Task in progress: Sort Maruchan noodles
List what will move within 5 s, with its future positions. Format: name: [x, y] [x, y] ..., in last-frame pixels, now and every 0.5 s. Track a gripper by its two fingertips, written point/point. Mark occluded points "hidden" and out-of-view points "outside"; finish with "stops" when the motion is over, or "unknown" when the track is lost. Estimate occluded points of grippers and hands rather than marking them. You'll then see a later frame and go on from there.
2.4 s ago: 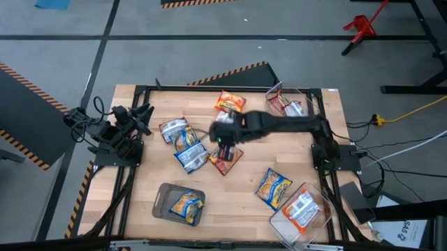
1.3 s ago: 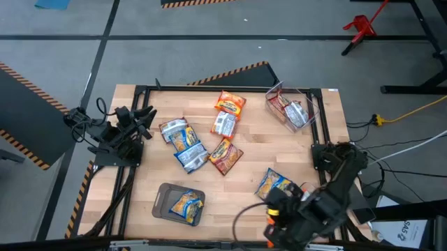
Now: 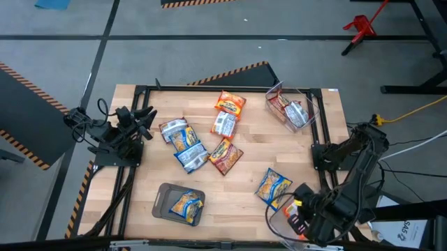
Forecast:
orange noodle packet: [297, 222] [297, 225] [298, 228] [298, 231] [298, 232] [297, 231] [292, 228] [289, 225] [287, 223] stops
robot's right gripper: [300, 212]/[300, 212] [302, 217]/[302, 217] [301, 221]/[301, 221] [300, 225]/[300, 225] [302, 227]/[302, 227] [301, 226]/[301, 226] [288, 220]/[295, 215] [293, 234]/[299, 227] [284, 224]/[290, 216] [280, 213]/[286, 206] [280, 222]/[286, 216]

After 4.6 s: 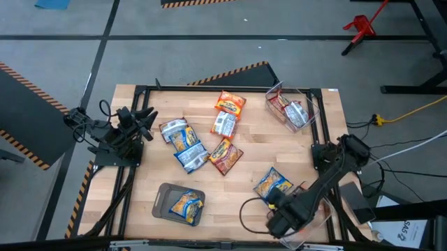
blue noodle packet: [273, 187] [273, 186] [273, 186] [273, 187] [274, 187] [265, 186] [254, 184] [244, 181] [198, 186] [176, 199] [171, 200]
robot's right gripper: [283, 215]/[289, 208] [280, 221]/[286, 215] [267, 199]/[273, 192] [260, 192]/[264, 177] [257, 194]/[260, 179] [261, 194]/[262, 182] [262, 191]/[262, 190] [234, 177]/[234, 177] [189, 173]/[189, 173] [164, 195]/[164, 195] [169, 193]/[170, 192]

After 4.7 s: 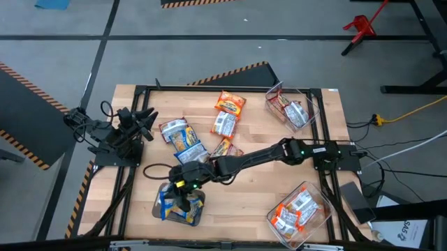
blue noodle packet: [171, 204] [170, 198] [169, 192] stops
blue noodle packet with white label: [191, 157] [191, 157] [191, 157] [191, 157] [191, 157] [192, 157] [194, 156] [195, 154] [187, 155] [173, 183] [180, 202]
robot's right gripper: [163, 198]/[163, 198] [172, 195]/[172, 192] [167, 192]/[168, 183] [175, 189]/[176, 182] [178, 173]/[179, 165] [179, 163]/[179, 150] [182, 161]/[181, 148] [184, 153]/[184, 150] [179, 147]/[179, 146] [166, 176]/[166, 176] [177, 197]/[177, 197]

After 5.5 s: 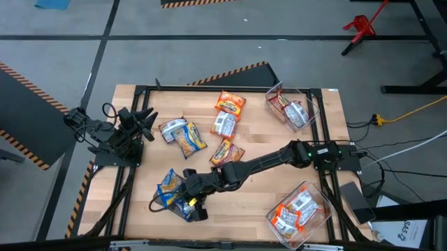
robot's right gripper: [180, 203]/[180, 203] [184, 207]/[184, 206] [184, 210]/[182, 200] [185, 204]/[185, 203] [191, 198]/[191, 198] [178, 191]/[178, 191] [191, 188]/[191, 188] [179, 198]/[179, 198] [187, 204]/[187, 203] [181, 173]/[181, 173] [193, 154]/[197, 143]

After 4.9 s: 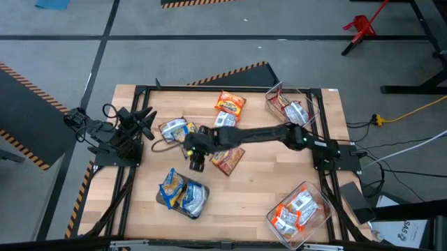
blue noodle packet: [189, 139] [189, 139] [190, 139] [187, 141] [180, 149] [181, 174] [183, 197] stops
robot's right gripper: [191, 156]/[194, 146] [199, 149]/[204, 135] [200, 148]/[202, 140] [200, 146]/[200, 146] [194, 148]/[194, 148] [198, 186]/[198, 186] [197, 188]/[197, 188] [198, 191]/[198, 188] [204, 199]/[205, 192] [176, 205]/[176, 199] [177, 205]/[177, 200]

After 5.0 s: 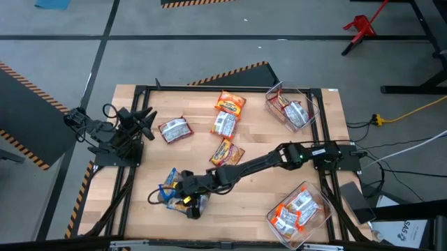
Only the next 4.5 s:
dark red noodle packet with white label: [175, 130] [175, 130] [175, 130] [175, 130] [175, 130] [175, 130] [175, 129] [176, 128] [190, 125] [219, 115]
robot's right gripper: [177, 205]/[177, 200] [176, 194]/[176, 189] [190, 193]/[190, 188] [183, 159]/[184, 153] [185, 136]/[189, 121] [183, 136]/[187, 122] [186, 135]/[190, 126] [188, 134]/[188, 133] [193, 122]/[193, 122] [223, 106]/[223, 106]

